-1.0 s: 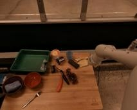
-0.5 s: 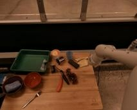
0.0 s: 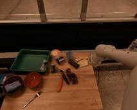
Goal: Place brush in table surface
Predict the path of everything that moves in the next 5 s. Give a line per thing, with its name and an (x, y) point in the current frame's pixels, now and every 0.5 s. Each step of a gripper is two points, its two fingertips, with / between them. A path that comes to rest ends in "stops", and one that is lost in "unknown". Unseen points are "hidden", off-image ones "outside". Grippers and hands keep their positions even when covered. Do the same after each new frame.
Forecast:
robot's right gripper: (80, 67)/(92, 66) (80, 67)/(92, 66) (80, 67)/(92, 66) (75, 69)/(86, 63) (64, 70)/(72, 61) (64, 70)/(73, 61) (59, 71)/(67, 62) (55, 73)/(61, 64) (54, 76)/(60, 68) (56, 74)/(58, 71) (57, 73)/(57, 72)

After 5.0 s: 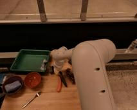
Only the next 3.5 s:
black-handled brush: (59, 76) (62, 72) (64, 67) (64, 66) (63, 70) (62, 75) (60, 77) (60, 77)
robot's right gripper: (57, 73)/(57, 72) (60, 68)/(60, 68) (62, 63)/(62, 62) (62, 61)/(63, 60) (61, 66)/(61, 66) (60, 71)/(60, 70) (56, 77)/(61, 71) (54, 78)/(62, 68)

